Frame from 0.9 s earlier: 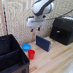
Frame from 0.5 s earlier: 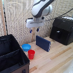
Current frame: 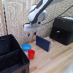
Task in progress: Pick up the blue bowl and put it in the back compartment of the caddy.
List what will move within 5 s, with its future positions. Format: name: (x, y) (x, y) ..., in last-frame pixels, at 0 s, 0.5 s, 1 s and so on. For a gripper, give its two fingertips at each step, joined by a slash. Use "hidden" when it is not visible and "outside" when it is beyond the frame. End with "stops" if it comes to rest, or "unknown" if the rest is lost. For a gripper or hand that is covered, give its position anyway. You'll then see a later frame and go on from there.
blue bowl: (26, 48) (26, 48) (26, 48) (26, 48) (26, 48) (26, 42) (26, 36) (25, 29) (18, 23) (10, 27) (8, 38)
gripper: (35, 35)/(29, 36) (34, 39)/(28, 40) (34, 43)/(28, 45) (34, 47)/(28, 48) (32, 48)/(29, 49) (30, 45)/(29, 45) (29, 37)/(29, 37) (30, 28)/(30, 28) (25, 21)/(24, 21) (16, 25)/(16, 25) (11, 35)/(11, 35)

